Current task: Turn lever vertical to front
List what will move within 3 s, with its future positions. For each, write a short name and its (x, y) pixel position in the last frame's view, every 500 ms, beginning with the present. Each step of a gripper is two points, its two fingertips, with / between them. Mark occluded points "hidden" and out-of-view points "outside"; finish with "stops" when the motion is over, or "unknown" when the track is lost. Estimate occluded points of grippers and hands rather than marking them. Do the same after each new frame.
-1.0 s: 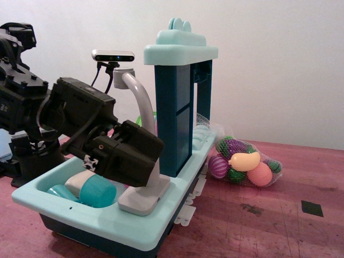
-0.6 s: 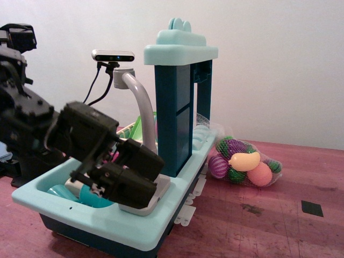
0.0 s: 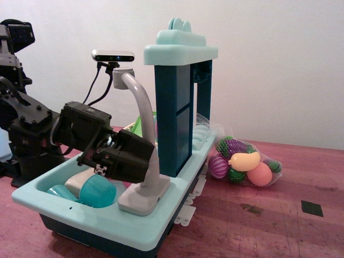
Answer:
black robot gripper: (145, 173)/(152, 153) (132, 176)/(140, 157) (117, 172)/(126, 156) (98, 165)/(109, 150) (67, 141)/(79, 127) (35, 116)/(46, 104) (28, 110)/(40, 99)

